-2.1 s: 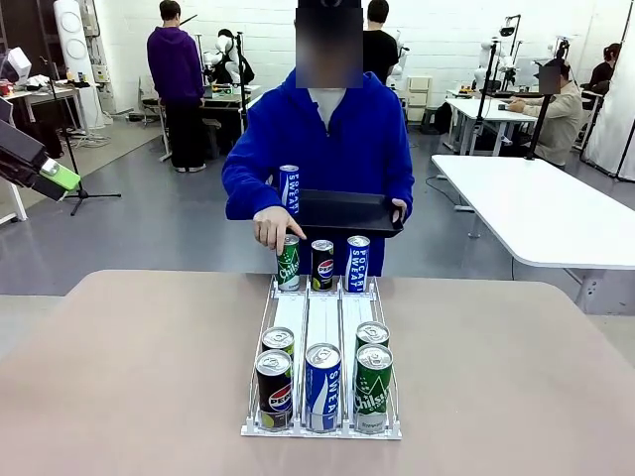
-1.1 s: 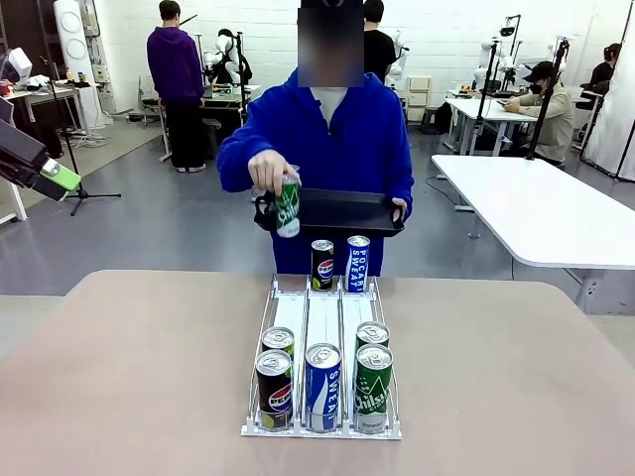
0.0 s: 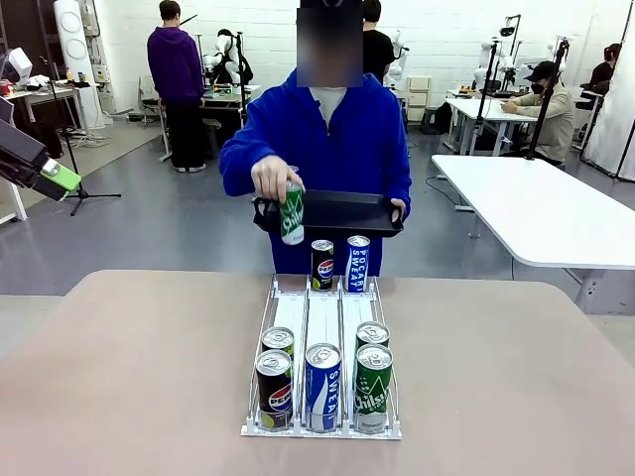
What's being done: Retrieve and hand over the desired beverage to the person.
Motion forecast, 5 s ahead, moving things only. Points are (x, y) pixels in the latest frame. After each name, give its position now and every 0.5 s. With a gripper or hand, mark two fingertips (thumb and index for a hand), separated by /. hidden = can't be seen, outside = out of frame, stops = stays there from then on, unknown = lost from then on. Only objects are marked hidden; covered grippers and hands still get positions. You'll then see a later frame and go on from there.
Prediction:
green Chilsung cider can: (292, 213) (291, 261) stops
black serving tray: (328, 213) (331, 213) (330, 213) (325, 213) (327, 213) (333, 211) (339, 208) stops
blue Pocari Sweat can: (289, 191) (291, 193) (291, 193) (285, 191) (287, 191) (291, 189) (298, 186) stops
hand on the left: (303, 186)/(283, 201) (302, 238)/(282, 252) (258, 199)/(244, 222) (254, 196)/(250, 213) (256, 196)/(252, 213) (261, 195)/(257, 211) (267, 191)/(263, 208) stops
hand on the right: (392, 199)/(393, 220) (393, 199)/(395, 220) (393, 199)/(395, 220) (388, 199)/(390, 220) (390, 199)/(392, 220) (396, 198)/(399, 218) (403, 195)/(406, 215) (405, 194)/(408, 214) (403, 194)/(406, 214) (402, 193)/(405, 213) outside
robot's right gripper: outside outside outside outside outside (541, 228)/(484, 225) (496, 237)/(437, 232) (495, 237)/(436, 232) (485, 245)/(426, 241) (440, 302)/(378, 299) (415, 343)/(354, 337)

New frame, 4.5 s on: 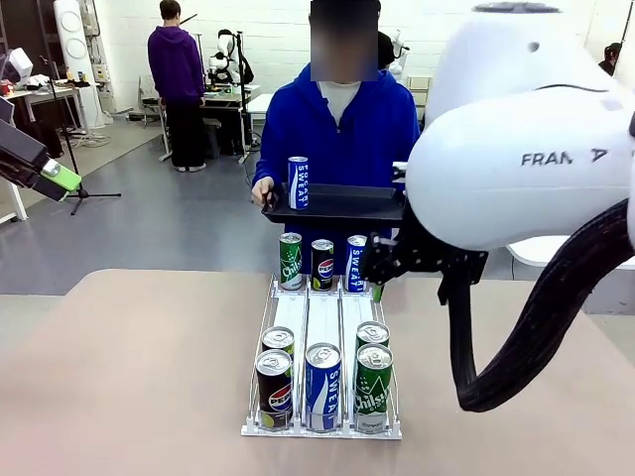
green Chilsung cider can: (371, 362) (371, 362) (371, 362) (371, 362) (371, 362) (371, 362) (374, 362) (376, 362) (425, 312) (424, 192) (410, 176)
black serving tray: (337, 205) (338, 205) (338, 204) (338, 204) (338, 204) (338, 204) (337, 203) (337, 203) (340, 200) (340, 194) (326, 190)
blue Pocari Sweat can: (298, 183) (298, 183) (299, 183) (299, 182) (300, 182) (299, 181) (298, 180) (298, 180) (301, 177) (301, 172) (284, 165)
hand on the left: (267, 188)/(264, 204) (267, 188)/(264, 205) (268, 187)/(265, 205) (268, 187)/(265, 205) (269, 187)/(265, 205) (270, 187)/(265, 205) (270, 186)/(264, 203) (271, 186)/(264, 202) (275, 181)/(273, 197) (273, 176)/(275, 191) (248, 175)/(255, 189)
robot's right gripper: (440, 302)/(378, 299) (415, 343)/(354, 337) (411, 360)/(350, 355) (408, 371)/(349, 366) (412, 368)/(354, 364) (408, 371)/(353, 368) (395, 374)/(358, 374) (395, 375)/(360, 375) (444, 313)/(402, 319) (452, 173)/(407, 174) (434, 156)/(397, 153)

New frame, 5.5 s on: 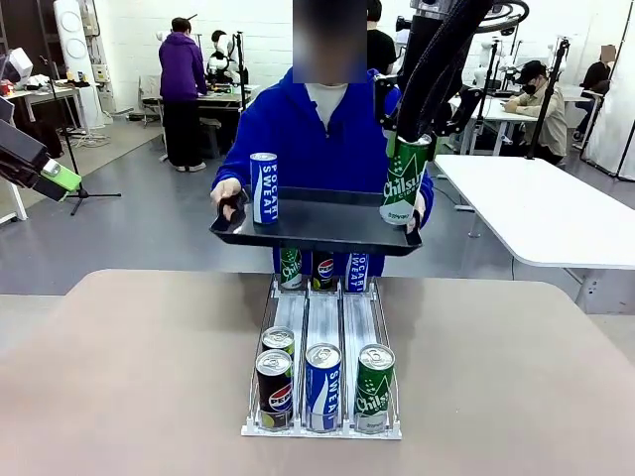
green Chilsung cider can: (406, 178) (404, 177) (404, 177) (404, 177) (393, 184) (379, 192) (357, 205) (350, 222) (349, 229) (350, 225) (361, 194)
black serving tray: (316, 220) (319, 239) (319, 248) (317, 249) (316, 249) (315, 250) (315, 250) (318, 249) (320, 247) (321, 243) (334, 213)
blue Pocari Sweat can: (264, 188) (262, 207) (260, 216) (258, 219) (257, 219) (256, 219) (257, 217) (259, 217) (261, 216) (264, 213) (280, 186)
hand on the left: (220, 196)/(230, 213) (214, 214)/(225, 234) (209, 225)/(222, 243) (205, 232)/(220, 246) (204, 233)/(220, 247) (203, 233)/(219, 246) (204, 232)/(220, 244) (206, 231)/(222, 244) (209, 230)/(225, 243) (212, 227)/(227, 239) (231, 201)/(243, 210)
hand on the right: (418, 203)/(410, 229) (422, 218)/(415, 244) (423, 224)/(416, 250) (421, 225)/(414, 251) (420, 225)/(413, 251) (419, 225)/(413, 252) (422, 226)/(415, 253) (424, 226)/(417, 252) (424, 225)/(418, 251) (424, 220)/(417, 247) (422, 190)/(421, 216)
robot's right gripper: (428, 159)/(393, 155) (427, 158)/(392, 154) (428, 158)/(392, 154) (428, 158)/(392, 154) (424, 162)/(388, 159) (398, 173)/(365, 171) (373, 188)/(342, 187) (367, 206)/(337, 205) (370, 208)/(331, 207) (375, 202)/(326, 201) (417, 140)/(360, 139)

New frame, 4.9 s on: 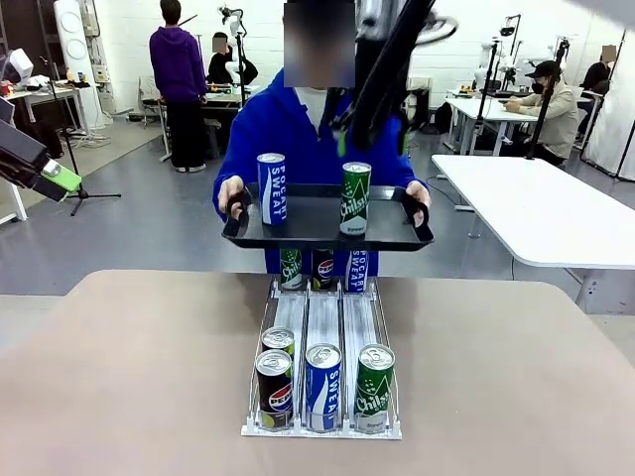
green Chilsung cider can: (355, 198) (385, 178) (435, 175) (469, 162) (485, 164) (507, 175) (535, 192) (552, 197) stops
black serving tray: (327, 217) (359, 198) (408, 192) (446, 184) (469, 184) (499, 195) (533, 213) (548, 218) stops
blue Pocari Sweat can: (273, 189) (307, 175) (367, 175) (429, 174) (471, 174) (510, 186) (546, 207) (565, 213) stops
hand on the left: (223, 203)/(236, 213) (261, 192)/(272, 199) (331, 185)/(335, 203) (405, 193)/(410, 203) (459, 198)/(458, 206) (510, 211)/(505, 220) (550, 231)/(545, 241) (570, 236)/(564, 245) (575, 237)/(569, 247) stops
hand on the right: (421, 194)/(418, 220) (426, 175)/(435, 200) (459, 176)/(466, 189) (449, 156)/(459, 165) (454, 160)/(459, 167) (470, 172)/(469, 179) (495, 186)/(489, 193) (511, 191)/(504, 198) (516, 192)/(510, 199) stops
robot's right gripper: (399, 156)/(345, 155) (501, 139)/(440, 136) (513, 190)/(455, 187) (512, 185)/(453, 181) (549, 171)/(497, 158) outside/(604, 172) outside stops

